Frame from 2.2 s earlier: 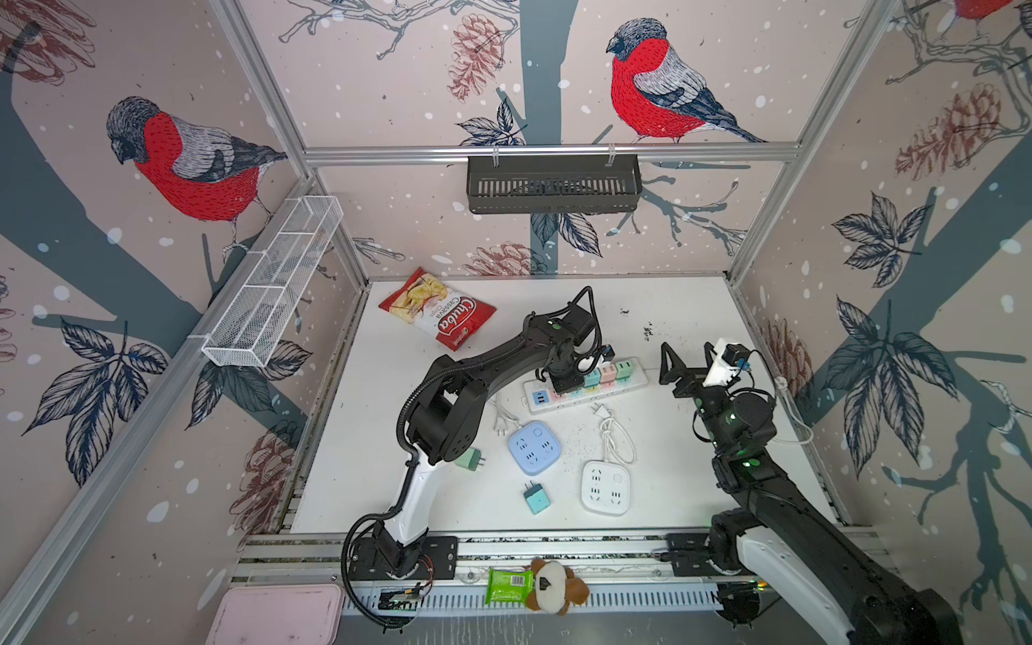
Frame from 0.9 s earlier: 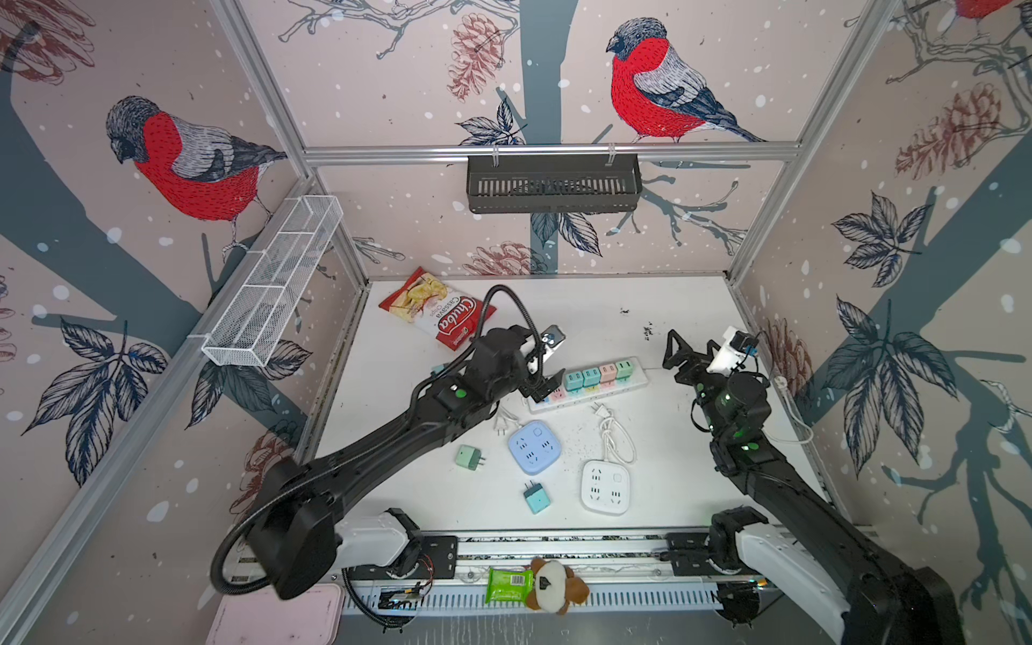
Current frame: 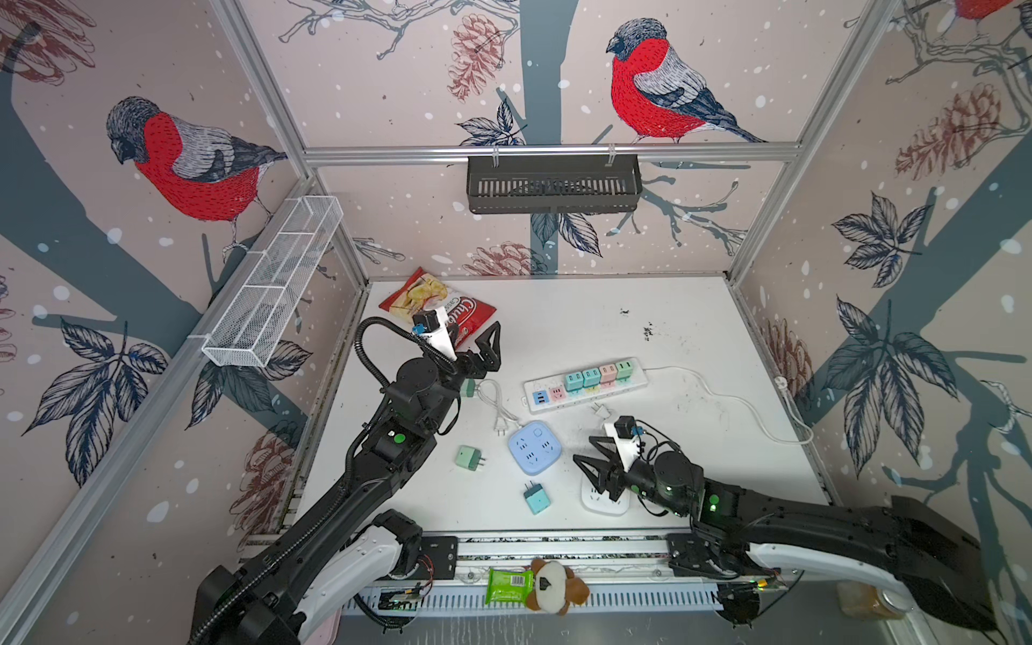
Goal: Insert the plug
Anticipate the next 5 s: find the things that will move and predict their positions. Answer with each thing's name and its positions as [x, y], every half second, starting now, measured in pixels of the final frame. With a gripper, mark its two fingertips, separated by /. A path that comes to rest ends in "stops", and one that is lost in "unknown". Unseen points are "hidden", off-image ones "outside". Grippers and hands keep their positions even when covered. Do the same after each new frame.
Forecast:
robot's right gripper: [575, 455]/[590, 439] [538, 473]/[553, 460] [531, 508]/[551, 488] [531, 510]/[550, 490] [550, 492]/[569, 476] [549, 474]/[569, 462] [540, 462]/[565, 450] [516, 477]/[554, 457] [524, 481]/[559, 461] [530, 483]/[559, 466] [533, 478]/[551, 466]

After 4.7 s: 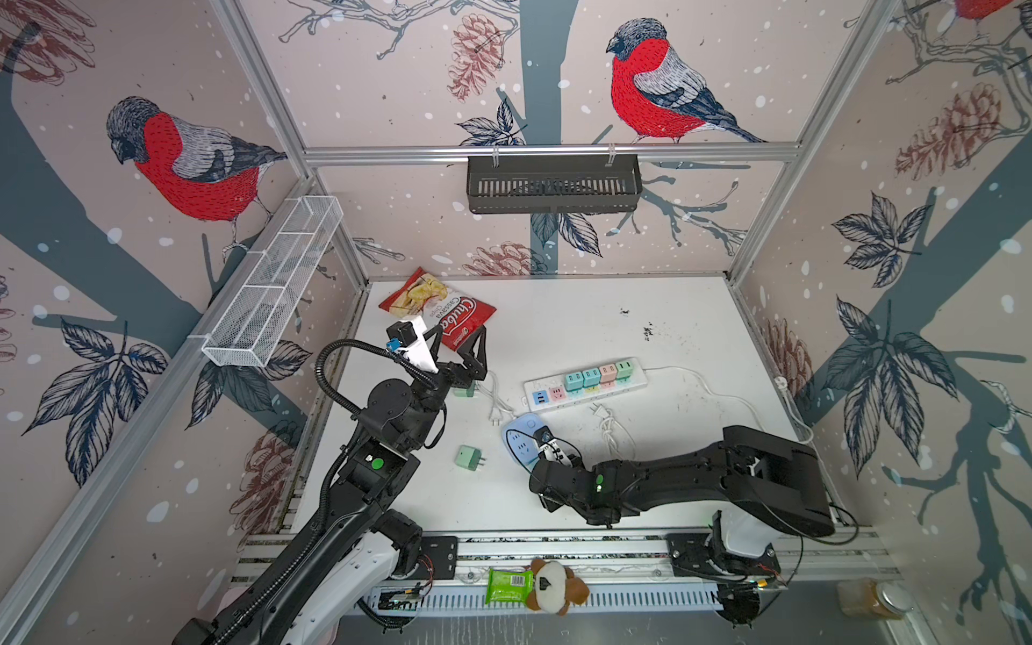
teal plug adapter: hidden hidden [560, 433] [603, 382] [635, 361] [631, 368] [626, 375] [622, 380] [621, 385] [619, 387] hidden
robot's left gripper: [442, 326]/[482, 327] [444, 326]/[485, 327] [451, 325]/[491, 329] [480, 321]/[514, 332] [541, 329]/[566, 350] [565, 343]/[586, 368] [590, 354]/[610, 380] [602, 358]/[619, 379] [608, 369]/[622, 387] [619, 380]/[626, 389] [585, 366]/[593, 376]
robot's right gripper: [535, 480]/[556, 466] [534, 475]/[547, 466] [550, 442]/[567, 434] [591, 356]/[609, 349] [624, 366]/[643, 358] [622, 375]/[640, 364] [614, 380]/[632, 368] [609, 386]/[625, 373] [606, 392]/[623, 378] [608, 393]/[625, 380] [601, 400]/[637, 371]

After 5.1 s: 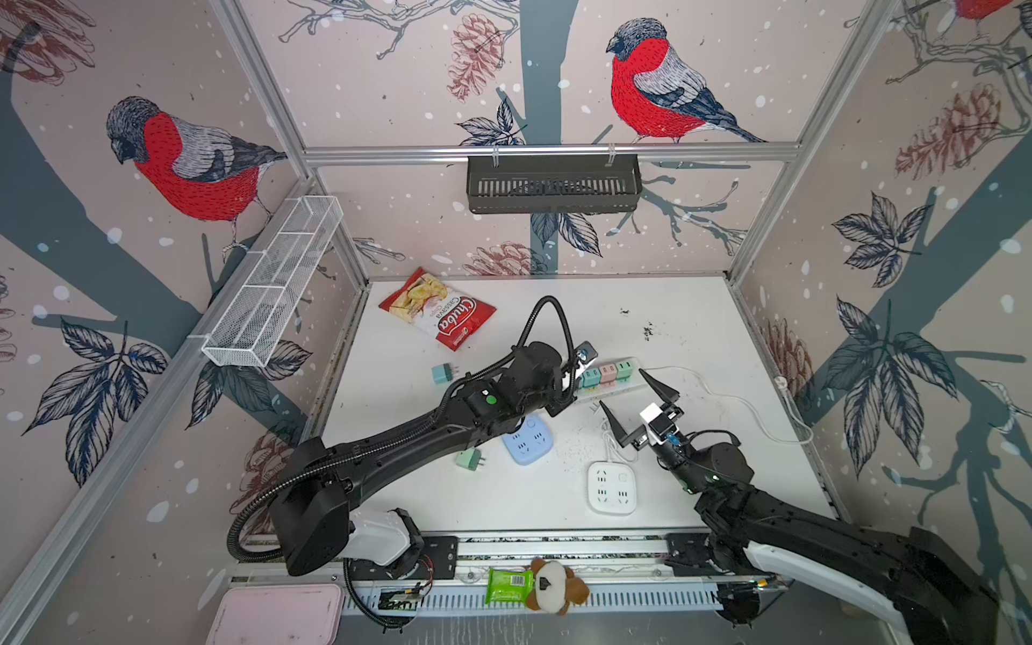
robot's left gripper: [572, 368]/[580, 379] [564, 351]/[571, 360] [559, 354]/[565, 363] [560, 372]/[566, 381] [562, 378]/[567, 387] [560, 375]/[565, 384] [564, 377]/[569, 386] [567, 373]/[571, 381] [554, 363]/[570, 386] [511, 333]/[548, 359] [434, 323]/[479, 313]
robot's right gripper: [601, 401]/[638, 371] [610, 401]/[651, 372] [619, 399]/[662, 372] [630, 398]/[676, 370] [631, 397]/[677, 370] [632, 397]/[678, 370] [634, 397]/[680, 370] [632, 397]/[678, 370] [631, 396]/[676, 369] [628, 373]/[672, 353] [594, 338]/[628, 328]

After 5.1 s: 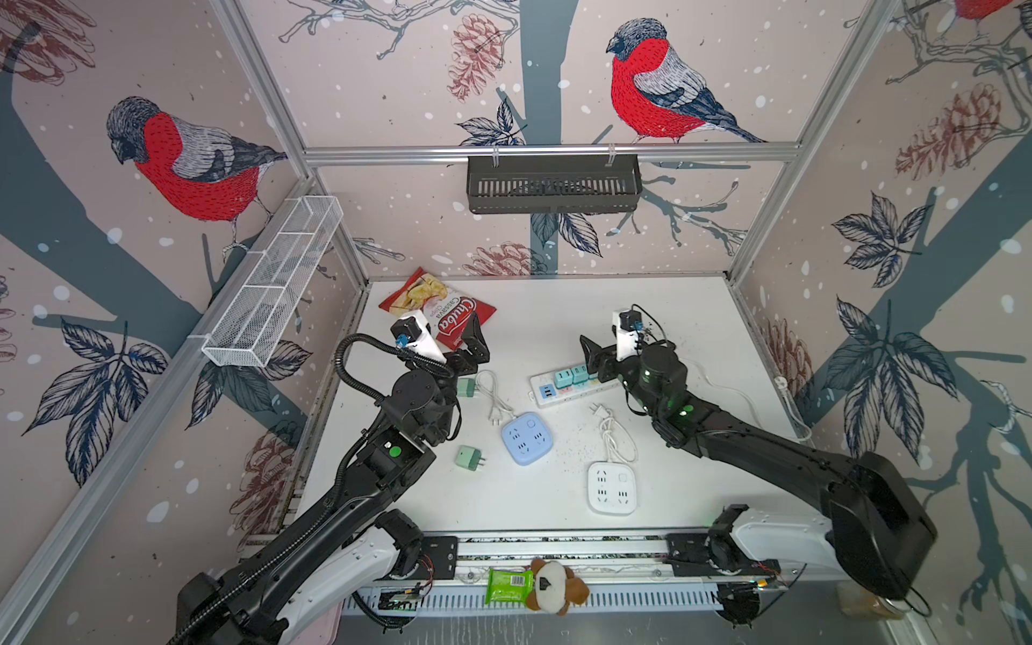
green plug adapter: [464, 387] [464, 387] [464, 387] [461, 388] [455, 389] [454, 389] [453, 389] [477, 380] [517, 365] [572, 364] [602, 372]
robot's left gripper: [429, 324]/[474, 314] [387, 347]/[426, 323] [376, 356]/[413, 330] [375, 353]/[412, 326] [375, 353]/[412, 326] [376, 352]/[413, 326] [376, 352]/[413, 326] [376, 352]/[414, 326] [393, 343]/[433, 322] [473, 318]/[511, 321] [531, 326]/[560, 340]
robot's right gripper: [581, 338]/[611, 329] [504, 372]/[526, 357] [464, 386]/[484, 366] [455, 393]/[472, 372] [451, 401]/[462, 384] [451, 402]/[462, 385] [448, 399]/[456, 387] [462, 402]/[472, 389] [508, 375]/[521, 363] [572, 367]/[587, 356] [592, 378]/[609, 366]

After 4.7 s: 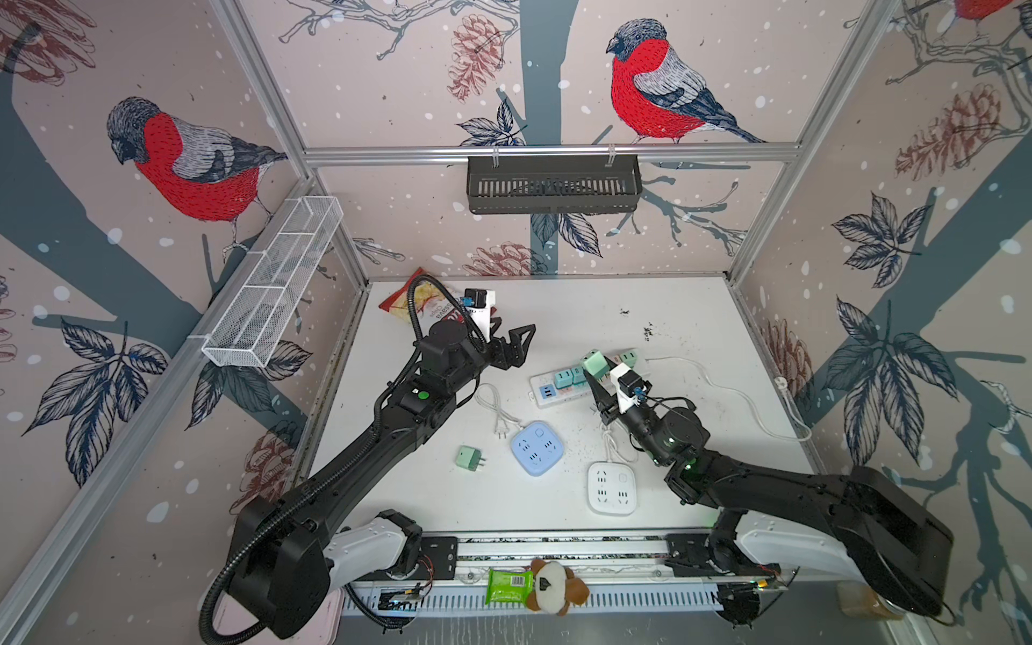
green plug adapter: [595, 364] [603, 376] [606, 386] [614, 391] [616, 395] [618, 397] [618, 397] hidden [597, 392] hidden hidden
robot's left gripper: [502, 319]/[535, 327] [539, 330]/[567, 346] [564, 339]/[589, 358] [581, 351]/[604, 373] [601, 367]/[619, 390] [616, 381]/[625, 395] [619, 382]/[626, 393] [587, 376]/[595, 388] [606, 389]/[611, 403] [633, 439]/[636, 453] [637, 463]/[639, 478]
robot's right gripper: [585, 371]/[602, 359] [595, 385]/[611, 371] [595, 393]/[611, 378] [606, 394]/[622, 380] [606, 401]/[622, 386] [607, 401]/[622, 387] [605, 401]/[629, 380] [610, 399]/[652, 368] [653, 352]/[700, 345] [672, 339]/[713, 348] [673, 339]/[714, 348]

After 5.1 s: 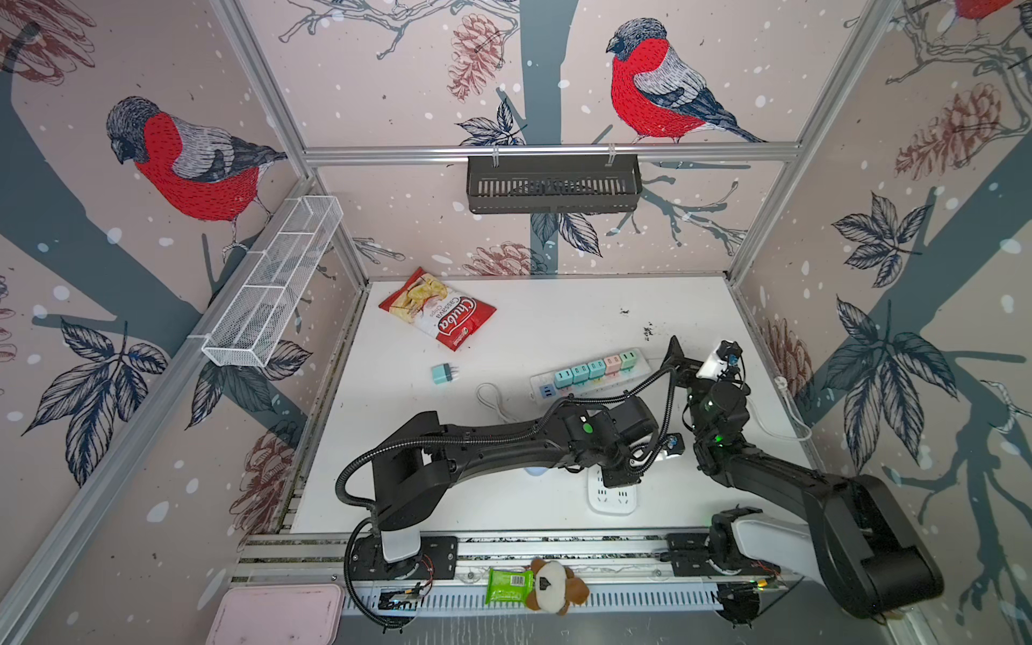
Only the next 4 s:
white square socket block: [611, 487] [611, 487] [611, 487] [611, 487] [611, 487] [614, 474] [613, 467] stops
robot's left gripper: [637, 462]/[639, 476] [635, 472]/[637, 487] [633, 478]/[635, 493] [632, 485]/[634, 500] [632, 483]/[634, 498] [631, 469]/[634, 483] [630, 453]/[634, 472] [592, 368]/[621, 411] [489, 331]/[542, 338]
robot's right gripper: [674, 338]/[715, 348] [675, 338]/[716, 348] [676, 338]/[717, 348] [677, 339]/[719, 349] [679, 341]/[720, 351] [681, 343]/[722, 354] [683, 343]/[724, 354] [708, 325]/[738, 351] [707, 322]/[734, 350]

